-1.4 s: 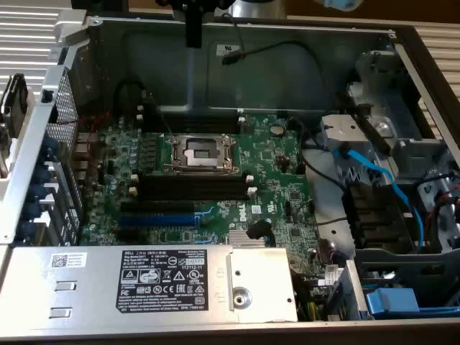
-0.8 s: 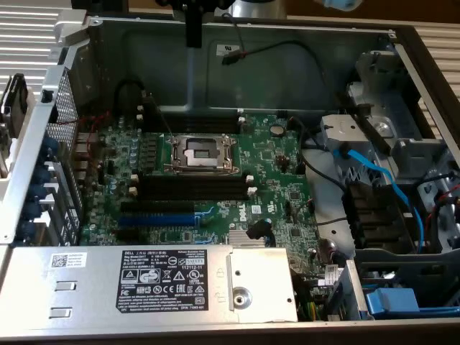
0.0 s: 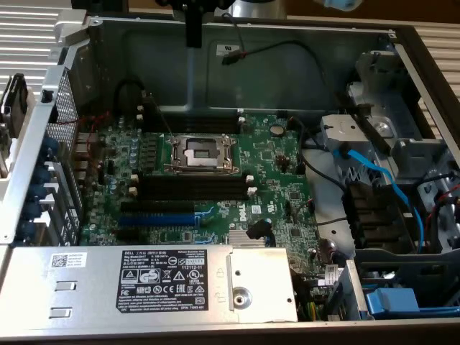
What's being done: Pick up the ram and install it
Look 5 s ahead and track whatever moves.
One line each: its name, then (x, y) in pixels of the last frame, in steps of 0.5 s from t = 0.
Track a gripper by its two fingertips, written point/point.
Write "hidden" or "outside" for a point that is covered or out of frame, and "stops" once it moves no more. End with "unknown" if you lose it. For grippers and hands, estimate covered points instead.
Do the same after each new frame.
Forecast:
gripper: (196, 43)/(195, 43) (194, 42)/(193, 42) (176, 44)/(175, 44) (157, 43)/(156, 42) (139, 41)/(138, 41) (123, 38)/(122, 38) (105, 35)/(105, 35) (93, 35)/(93, 35) (68, 33)/(68, 33) (42, 30)/(42, 30) (16, 28)/(16, 28)

